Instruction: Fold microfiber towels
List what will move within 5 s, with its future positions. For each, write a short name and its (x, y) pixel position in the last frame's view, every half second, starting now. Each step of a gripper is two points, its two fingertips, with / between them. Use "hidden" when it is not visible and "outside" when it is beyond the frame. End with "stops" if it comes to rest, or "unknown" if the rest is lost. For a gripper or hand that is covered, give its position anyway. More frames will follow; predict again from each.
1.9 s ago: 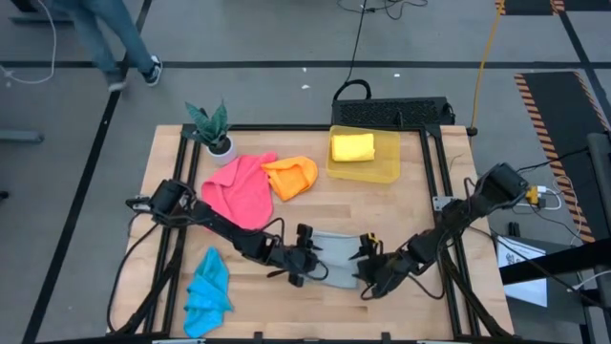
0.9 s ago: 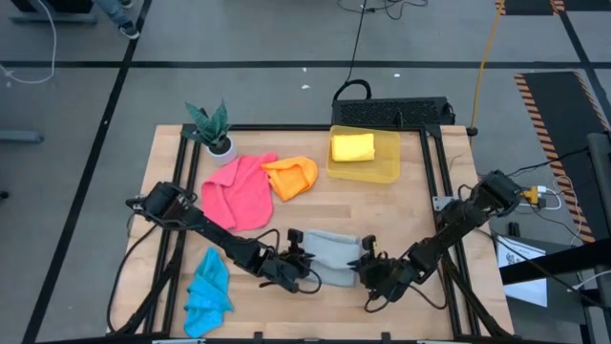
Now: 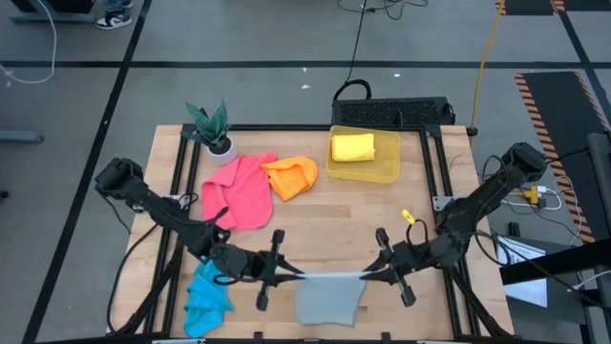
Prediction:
gray microfiber towel: (329, 298) (327, 259) (327, 259) (328, 260) stops
robot's left gripper: (305, 278)/(305, 280) (308, 231)/(308, 231) (308, 234)/(308, 234) (302, 248)/(302, 250) (299, 259)/(298, 262) (296, 236)/(296, 241) (294, 226)/(295, 231) (294, 229)/(295, 234) (293, 239)/(293, 243) (293, 239)/(294, 244) (295, 247)/(295, 251)
robot's right gripper: (363, 279)/(362, 278) (348, 227)/(348, 226) (354, 237)/(354, 236) (346, 250)/(346, 250) (348, 255)/(346, 248) (332, 246)/(332, 236) (311, 235)/(310, 225) (307, 241)/(304, 234) (304, 244)/(304, 243) stops

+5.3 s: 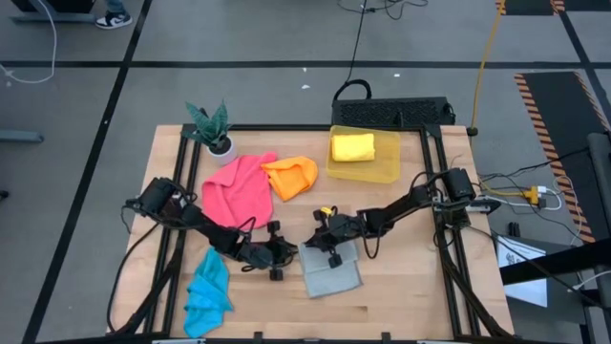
robot's right gripper: (305, 244)/(305, 243) (302, 250)/(302, 249) (302, 245)/(301, 245) (301, 241)/(301, 239) (314, 242)/(312, 231) (340, 240)/(339, 234) (340, 233)/(340, 233) (341, 257)/(340, 254) (323, 266)/(319, 253) (322, 261)/(320, 252) (324, 254)/(323, 253)

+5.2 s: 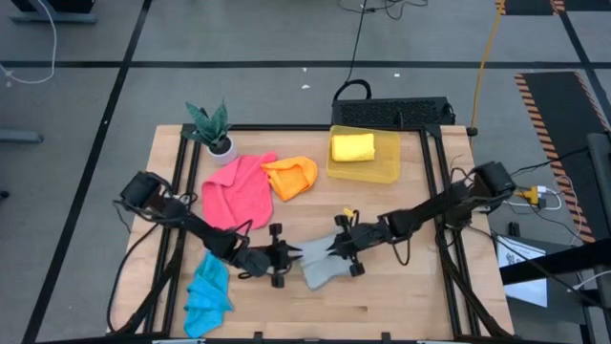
gray microfiber towel: (323, 261) (334, 281) (334, 269) (334, 257) (334, 245) (334, 245) (334, 245) (335, 254) (335, 265) (327, 246) (329, 250)
robot's left gripper: (303, 251)/(303, 256) (300, 254)/(300, 259) (299, 254)/(299, 259) (299, 254)/(299, 259) (299, 254)/(299, 259) (299, 254)/(299, 259) (299, 252)/(300, 257) (297, 254)/(297, 260) (293, 258)/(293, 263) stops
robot's right gripper: (326, 254)/(326, 252) (335, 268)/(335, 267) (333, 237)/(333, 236) (334, 238)/(332, 231) (335, 246)/(330, 232) (333, 239)/(330, 226) (332, 232)/(332, 231) (336, 236)/(336, 236) (336, 244)/(336, 244) (319, 214)/(319, 214) (318, 215)/(318, 214)

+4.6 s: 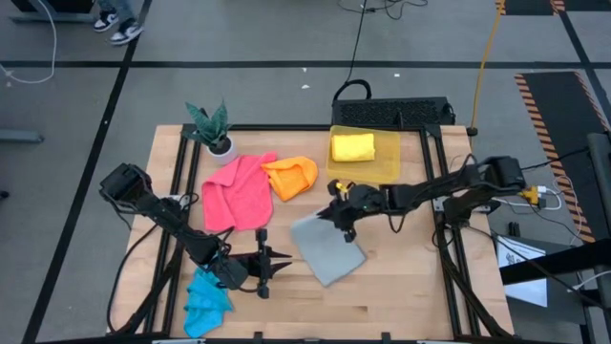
robot's left gripper: (292, 257)/(292, 263) (291, 257)/(292, 262) (292, 255)/(292, 260) (292, 255)/(293, 260) (293, 253)/(293, 259) (292, 253)/(292, 258) (292, 253)/(292, 258) (292, 253)/(292, 258) (297, 250)/(297, 255) (299, 240)/(300, 245) (297, 238)/(298, 242)
robot's right gripper: (317, 214)/(317, 214) (322, 221)/(321, 221) (335, 239)/(335, 238) (340, 246)/(337, 240) (331, 258)/(326, 248) (323, 253)/(322, 251) (320, 253)/(320, 252) (322, 255)/(320, 251) (340, 248)/(337, 238) (341, 226)/(341, 219) (342, 217)/(343, 211)

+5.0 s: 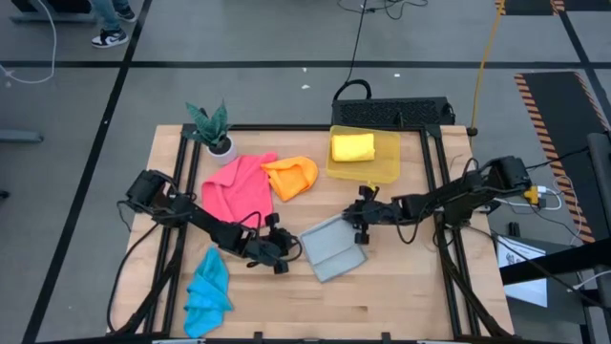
robot's right gripper: (342, 217)/(343, 211) (343, 220)/(343, 220) (339, 219)/(339, 219) (339, 219)/(339, 219) (339, 219)/(339, 219) (337, 213)/(337, 212) (337, 215)/(337, 215) (340, 211)/(340, 203) (342, 228)/(342, 228) stops

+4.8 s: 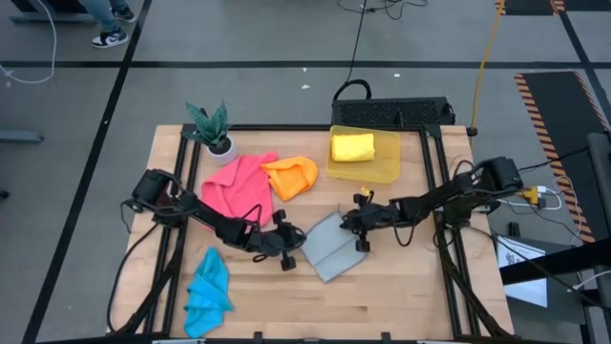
robot's left gripper: (306, 237)/(306, 238) (304, 237)/(304, 238) (302, 236)/(302, 237) (302, 235)/(302, 236) (294, 225)/(297, 236) (305, 227)/(309, 240) (303, 225)/(307, 236) (307, 226)/(310, 238) (304, 225)/(307, 236) (300, 223)/(304, 235) (307, 229)/(310, 241)
robot's right gripper: (340, 226)/(340, 226) (340, 228)/(340, 228) (341, 236)/(341, 236) (340, 236)/(340, 236) (342, 237)/(342, 235) (339, 237)/(339, 232) (347, 233)/(347, 229) (342, 223)/(343, 219) (339, 220)/(339, 220) (346, 221)/(346, 218) (341, 245)/(340, 236)

